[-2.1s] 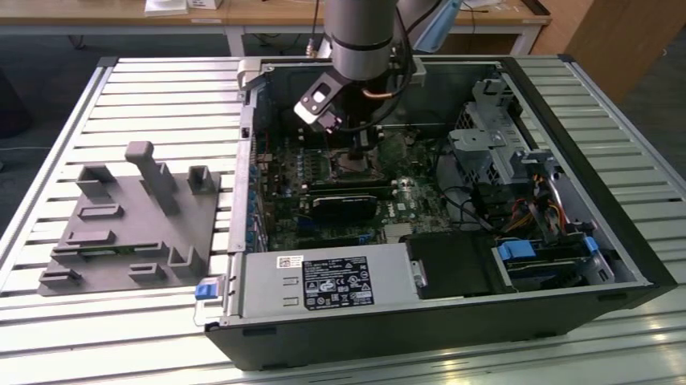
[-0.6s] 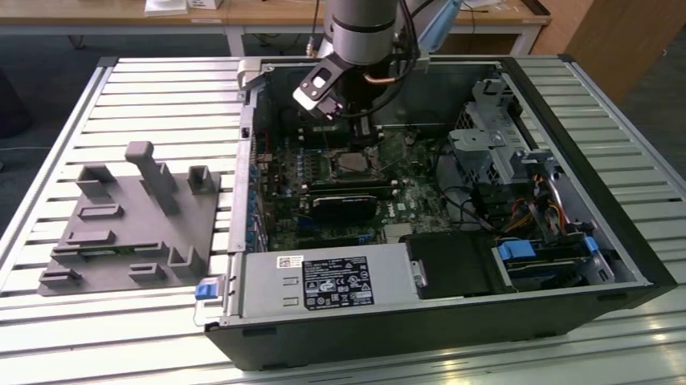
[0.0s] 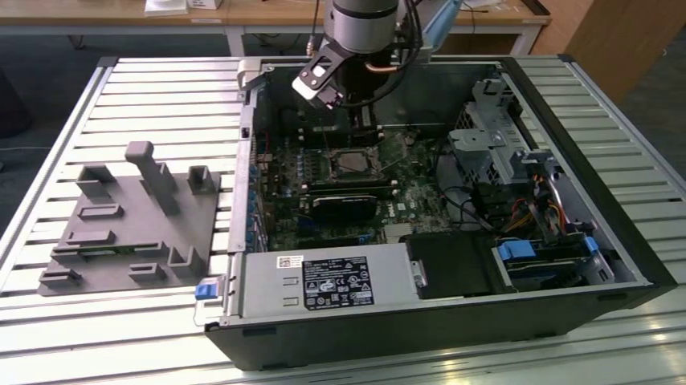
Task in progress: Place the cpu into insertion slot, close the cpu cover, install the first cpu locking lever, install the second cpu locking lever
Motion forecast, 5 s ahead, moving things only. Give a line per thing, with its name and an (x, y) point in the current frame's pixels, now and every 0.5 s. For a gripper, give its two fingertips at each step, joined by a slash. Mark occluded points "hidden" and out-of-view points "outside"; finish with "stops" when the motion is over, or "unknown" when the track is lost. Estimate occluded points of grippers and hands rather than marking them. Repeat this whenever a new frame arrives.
gripper: (357, 149)/(356, 148) (357, 150)/(357, 149) (358, 154)/(358, 153) (364, 153)/(364, 152) (368, 148)/(367, 147) (372, 148)/(371, 147) (373, 146)/(373, 145) (382, 145)/(381, 144) (389, 145)/(389, 144) (394, 145)/(394, 144) (399, 145)/(398, 144)

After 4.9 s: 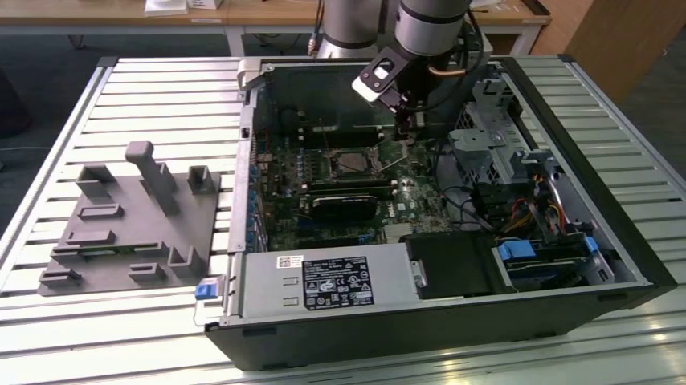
gripper: (398, 145)/(398, 144) (401, 145)/(400, 144) (403, 145)/(403, 144) (406, 145)/(406, 144) (409, 146)/(408, 145) stops

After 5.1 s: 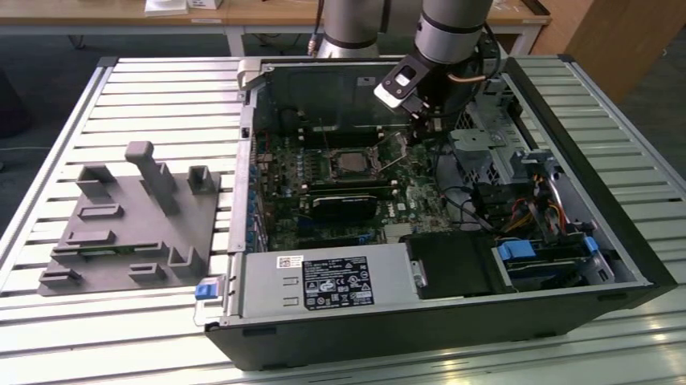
metal CPU socket cover: (390, 151) (390, 150) (389, 150) (388, 149) (387, 148) (386, 147) (383, 146) (381, 146) (378, 145) (374, 145) (362, 149)
gripper: (412, 148)/(412, 147) (411, 148)/(411, 147) (408, 148)/(408, 147) (407, 149)/(406, 148) (404, 149)/(404, 148) (400, 149)/(400, 148) (397, 149)/(397, 148) (394, 149)/(393, 148) (390, 150)/(390, 149) (385, 150)/(385, 149) (382, 150)/(381, 149)

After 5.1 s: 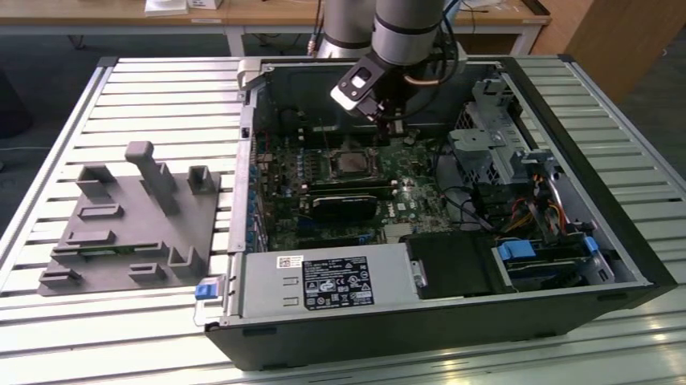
gripper: (381, 151)/(381, 150) (379, 152)/(378, 151) (375, 154)/(375, 153) (369, 155)/(369, 154) (366, 159)/(366, 158) (360, 161)/(360, 160) (354, 162)/(353, 161) (351, 163)/(351, 162) (348, 164)/(348, 163) stops

